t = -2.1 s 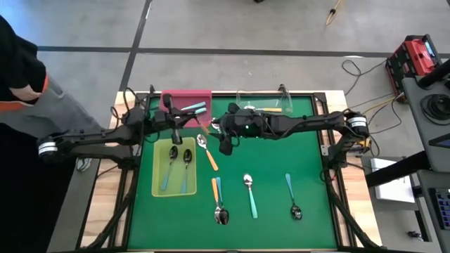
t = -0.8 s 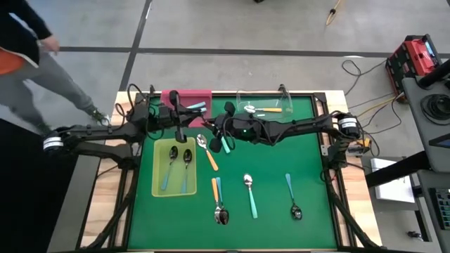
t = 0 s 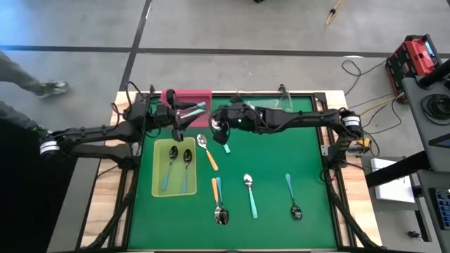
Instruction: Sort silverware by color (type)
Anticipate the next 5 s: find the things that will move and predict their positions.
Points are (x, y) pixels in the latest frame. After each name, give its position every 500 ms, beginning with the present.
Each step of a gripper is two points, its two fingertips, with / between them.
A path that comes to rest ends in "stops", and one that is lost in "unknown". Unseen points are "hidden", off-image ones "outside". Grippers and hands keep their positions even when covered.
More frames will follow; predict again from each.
orange-handled spoon: (226, 124) (240, 110) (258, 97) (264, 96) (267, 98) (266, 99) (264, 101) (262, 101) (262, 100) (263, 103) (262, 104)
robot's left gripper: (197, 105)/(199, 115) (192, 97)/(195, 109) (192, 96)/(195, 109) (191, 94)/(195, 107) (188, 90)/(193, 102) stops
robot's right gripper: (212, 115)/(213, 114) (228, 108)/(229, 107) (254, 96)/(255, 95) (268, 92)/(269, 91) (267, 100)/(267, 99) (265, 102)/(265, 101) (262, 103)/(262, 102) (260, 102)/(260, 102) (259, 102)/(259, 101) (261, 106)/(262, 105) (261, 106)/(261, 105)

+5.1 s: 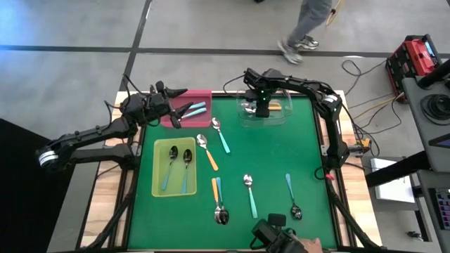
robot's left gripper: (188, 90)/(193, 102) (188, 90)/(193, 102) (188, 90)/(193, 102) (189, 92)/(193, 104) (193, 100)/(196, 112) (194, 107)/(195, 119) (193, 118)/(193, 131) (191, 138)/(187, 152) (190, 156)/(183, 170) (196, 159)/(190, 173) (196, 159)/(190, 172)
robot's right gripper: (260, 106)/(260, 104) (260, 106)/(260, 104) (260, 106)/(260, 102) (259, 99)/(260, 96) (253, 104)/(254, 102) (246, 133)/(247, 132) (242, 162)/(244, 161) (245, 185)/(251, 180) (250, 194)/(259, 188) (249, 195)/(258, 190) (245, 194)/(254, 190)

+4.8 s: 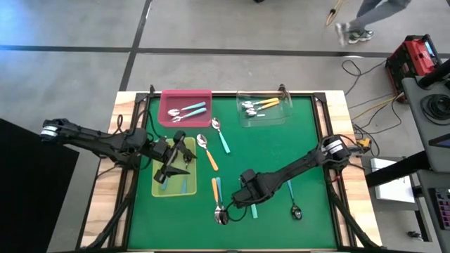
teal-handled spoon: (250, 196) (250, 196) (253, 196) (253, 195) (238, 187) (221, 174) (212, 166) (210, 165) (210, 165) (209, 159) (203, 141)
robot's left gripper: (196, 159)/(190, 172) (196, 158)/(190, 172) (197, 159)/(190, 172) (197, 157)/(191, 171) (203, 156)/(198, 170) (200, 156)/(197, 170) (199, 152)/(196, 166) (203, 155)/(201, 167) (206, 159)/(206, 161) (204, 155)/(204, 155) (197, 138)/(197, 138)
robot's right gripper: (247, 195)/(256, 190) (245, 193)/(254, 189) (248, 193)/(253, 190) (250, 191)/(250, 190) (235, 183)/(235, 182) (216, 173)/(216, 173) (210, 164)/(209, 163) (209, 165)/(208, 164) (209, 165)/(209, 165) (209, 164)/(207, 160) (210, 145)/(208, 139)

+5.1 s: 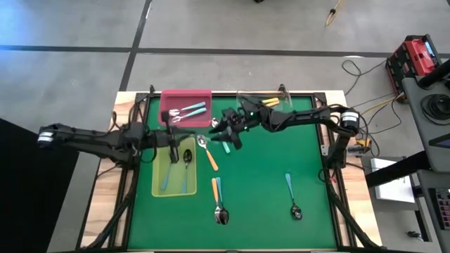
teal-handled spoon: (202, 137) (189, 109) (180, 95) (184, 98) (188, 104) (189, 104) (189, 104) (189, 104) (189, 103) (186, 104) (187, 107)
robot's left gripper: (195, 132)/(195, 132) (178, 95)/(178, 95) (169, 85)/(169, 85) (173, 88)/(173, 88) (177, 92)/(177, 92) (178, 92)/(178, 92) (176, 92)/(176, 92) (175, 93)/(175, 93) stops
robot's right gripper: (211, 139)/(209, 133) (215, 118)/(217, 111) stops

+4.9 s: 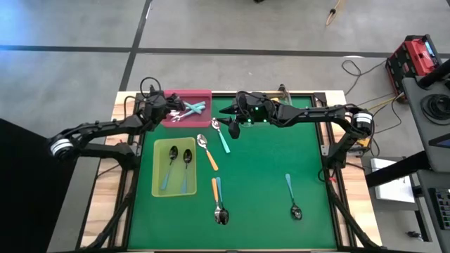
teal-handled spoon: (186, 105) (191, 113) (188, 117) stops
robot's left gripper: (174, 96)/(175, 96) (174, 96)/(175, 96) (175, 97)/(176, 97) (179, 95)/(180, 95) (192, 103)/(192, 104) (186, 106)/(186, 106) stops
robot's right gripper: (217, 118)/(219, 112) (217, 118)/(219, 112) (217, 118)/(219, 112) (216, 121)/(218, 115) (213, 133)/(216, 127) (214, 134)/(219, 129) (207, 140)/(211, 135) (206, 147)/(211, 142) (205, 155)/(208, 148) (207, 156)/(210, 150) (209, 155)/(211, 152)

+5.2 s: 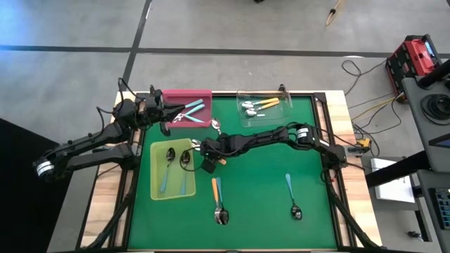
orange-handled spoon: (208, 152) (209, 153) (214, 143) (232, 122) (253, 105) (268, 101) (270, 100) (265, 103) (262, 104) stops
robot's right gripper: (210, 154)/(211, 153) (210, 154)/(211, 153) (216, 145)/(217, 144) (233, 124)/(234, 122) (254, 107)/(254, 105) (271, 103)/(271, 101) (272, 101)/(272, 100) (268, 104)/(268, 103) (263, 105)/(263, 104) stops

